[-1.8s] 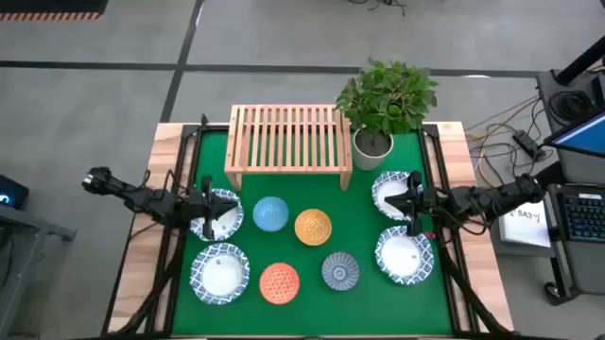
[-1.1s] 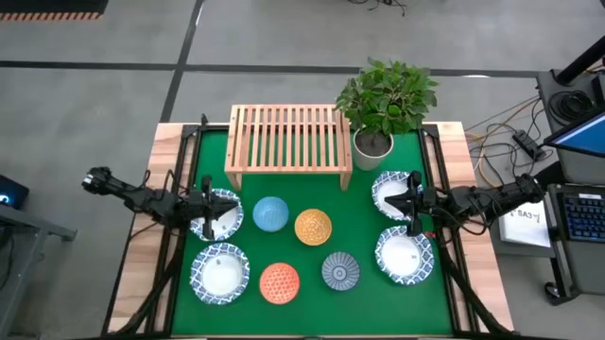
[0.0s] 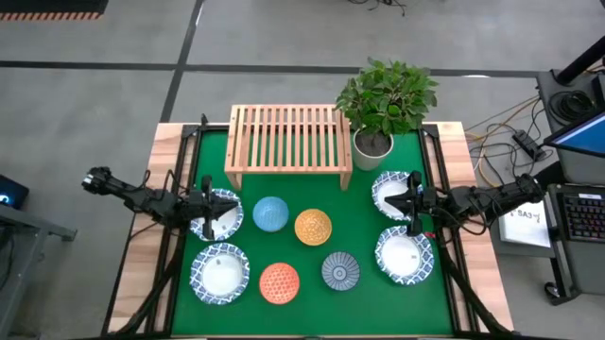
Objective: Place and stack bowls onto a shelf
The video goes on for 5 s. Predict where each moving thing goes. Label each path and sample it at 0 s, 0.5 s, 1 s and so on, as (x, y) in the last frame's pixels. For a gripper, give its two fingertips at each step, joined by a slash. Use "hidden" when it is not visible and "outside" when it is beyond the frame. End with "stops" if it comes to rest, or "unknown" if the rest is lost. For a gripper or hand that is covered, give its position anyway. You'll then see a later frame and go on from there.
robot's left gripper: (237, 204)/(237, 204) (237, 204)/(237, 204) (236, 200)/(236, 200) (228, 200)/(228, 200) (237, 212)/(237, 212) (248, 222)/(248, 222) (244, 224)/(244, 224) (243, 223)/(243, 223) (241, 221)/(241, 221) (236, 220)/(236, 220) (234, 219)/(234, 219)
robot's right gripper: (382, 202)/(382, 202) (382, 202)/(382, 202) (382, 203)/(382, 203) (385, 204)/(385, 204) (353, 217)/(353, 217) (335, 230)/(335, 230) (311, 240)/(311, 240) (302, 240)/(302, 240) (294, 241)/(294, 241) (282, 238)/(282, 237) (302, 252)/(303, 240)

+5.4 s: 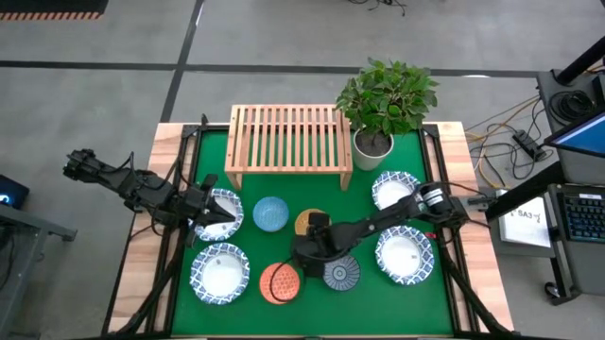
yellow patterned bowl: (313, 227) (308, 225) (295, 208) (299, 159) (315, 126) (320, 121) stops
robot's left gripper: (235, 219)/(235, 219) (235, 219)/(235, 219) (235, 219)/(235, 219) (235, 219)/(235, 219) (235, 219)/(235, 219) (235, 219)/(235, 219) (235, 219)/(235, 219) (235, 219)/(235, 219) (235, 219)/(235, 219) (239, 221)/(239, 221) (247, 226)/(247, 226)
robot's right gripper: (306, 248)/(307, 238) (306, 243)/(306, 243) (292, 239)/(292, 239) (290, 170)/(290, 170) (305, 140)/(306, 140) (311, 134)/(311, 134) (312, 136)/(312, 136) (309, 136)/(310, 133) (297, 148)/(299, 143) (291, 218)/(290, 215) (311, 223)/(311, 220)

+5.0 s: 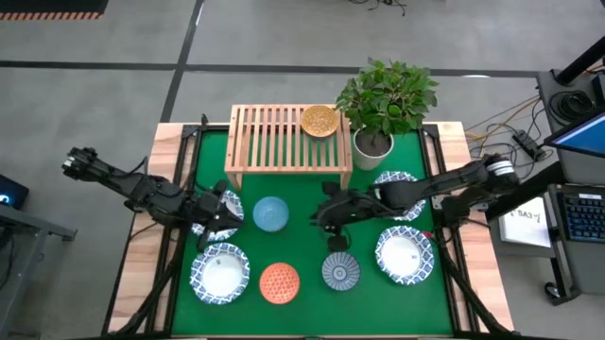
blue-rimmed white paper bowl: (216, 214) (216, 214) (216, 214) (216, 214) (216, 214) (216, 214) (214, 213) (219, 215) (244, 191) (265, 143) (260, 126)
robot's left gripper: (246, 226)/(246, 226) (257, 232)/(257, 232) (228, 227)/(228, 227) (223, 229)/(227, 234) (230, 227)/(235, 234) (233, 228)/(237, 235) (234, 229)/(234, 230) (224, 225)/(224, 225) (245, 224)/(245, 224) (259, 160)/(259, 160) (258, 141)/(258, 141)
robot's right gripper: (309, 223)/(309, 220) (326, 235)/(325, 232) (330, 240)/(330, 237) stops

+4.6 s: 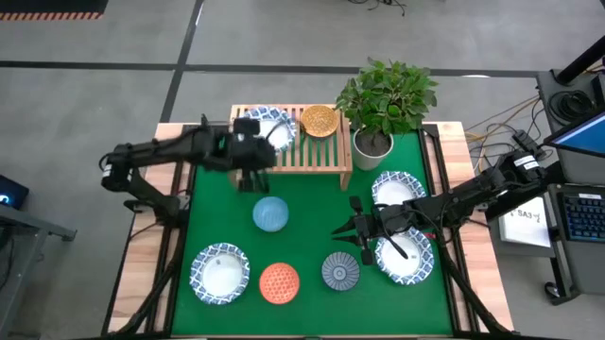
blue-rimmed white paper bowl: (268, 131) (257, 125) (259, 125) (259, 131) (253, 154) (252, 155) (261, 139) (264, 134) stops
robot's left gripper: (264, 153)/(264, 153) (258, 140)/(258, 140) (261, 137)/(262, 141) (251, 146)/(253, 159) (254, 166)/(255, 179) (237, 189)/(236, 193) (246, 163)/(246, 163) (243, 157)/(243, 157) (245, 195)/(245, 195) (241, 196)/(241, 196) (232, 191)/(232, 191)
robot's right gripper: (331, 238)/(331, 235) (331, 238)/(331, 235) (331, 238)/(331, 235) (331, 238)/(331, 235) (326, 250)/(326, 247) (319, 254)/(319, 251) (319, 252)/(319, 248) (319, 254)/(319, 250) (316, 248)/(316, 245) (304, 233)/(304, 230) (278, 233)/(278, 230)

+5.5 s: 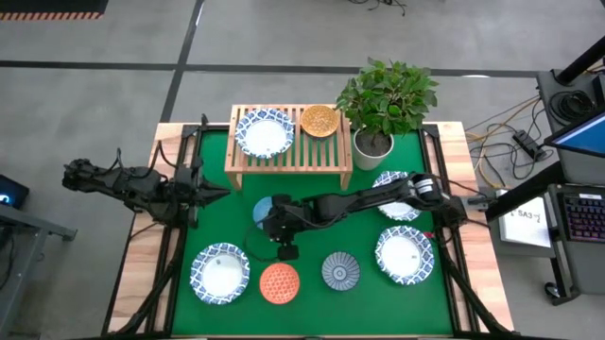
light blue bowl: (270, 213) (271, 213) (272, 213) (273, 217) (277, 198) (293, 140) (315, 116) stops
robot's right gripper: (268, 233)/(268, 229) (267, 234)/(266, 224) (273, 232)/(273, 226) (275, 234)/(275, 233) (272, 227)/(272, 227) (284, 157)/(285, 157) (304, 133)/(304, 133) (308, 130)/(308, 130) (307, 132)/(308, 130) (304, 130)/(306, 126) (303, 126)/(303, 126)

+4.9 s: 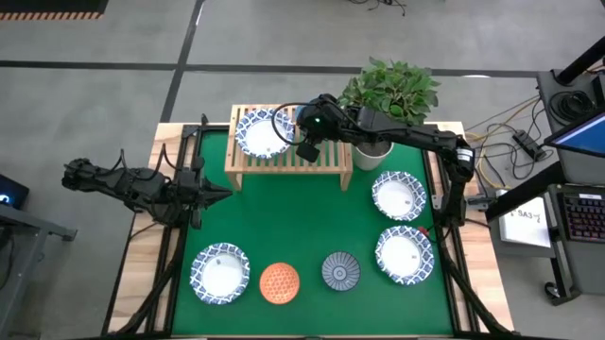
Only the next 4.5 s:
robot's left gripper: (232, 192)/(232, 192) (232, 192)/(232, 192) (232, 192)/(232, 192) (236, 196)/(236, 196) (247, 233)/(247, 233) (233, 274)/(233, 274) (224, 299)/(223, 304) (224, 297)/(223, 308) (225, 298)/(224, 308) (225, 302)/(225, 304)
robot's right gripper: (302, 125)/(302, 125) (306, 128)/(306, 128) (303, 131)/(307, 124) (297, 174)/(298, 166) (313, 250)/(312, 242) (318, 271)/(317, 263) (325, 264)/(324, 258) stops

